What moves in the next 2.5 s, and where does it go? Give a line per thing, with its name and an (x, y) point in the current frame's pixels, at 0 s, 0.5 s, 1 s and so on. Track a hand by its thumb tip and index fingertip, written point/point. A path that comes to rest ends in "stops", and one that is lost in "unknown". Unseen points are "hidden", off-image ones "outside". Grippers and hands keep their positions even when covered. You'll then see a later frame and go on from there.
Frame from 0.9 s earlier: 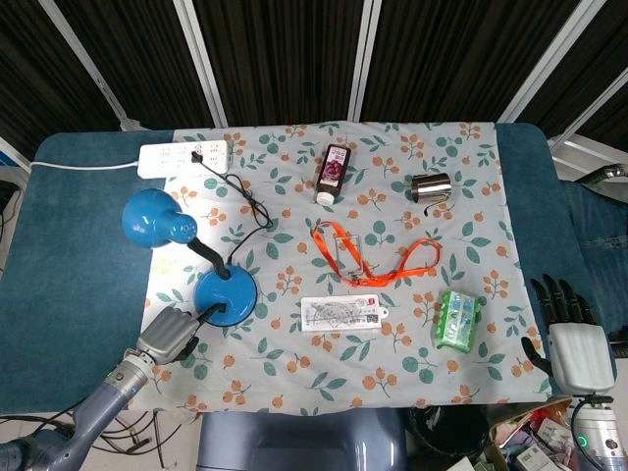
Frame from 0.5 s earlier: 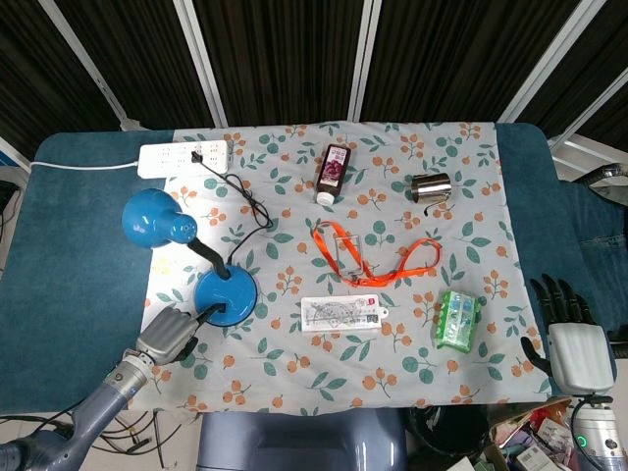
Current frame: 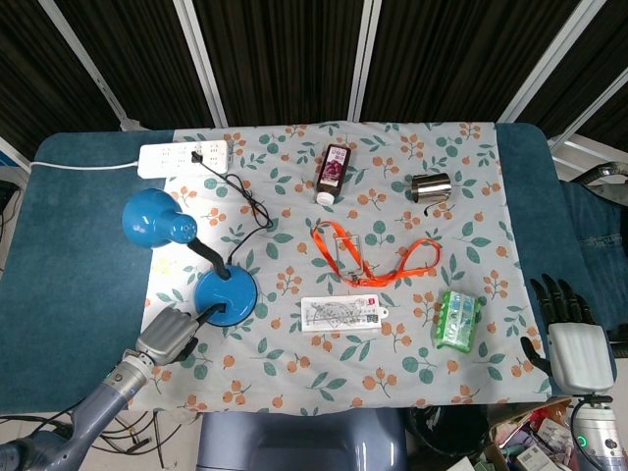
left robot hand: (196, 339)/(223, 306) (196, 340)/(223, 307) (197, 340)/(223, 307) (197, 337)/(221, 304) (177, 334)/(199, 288) (118, 325)/(126, 271)

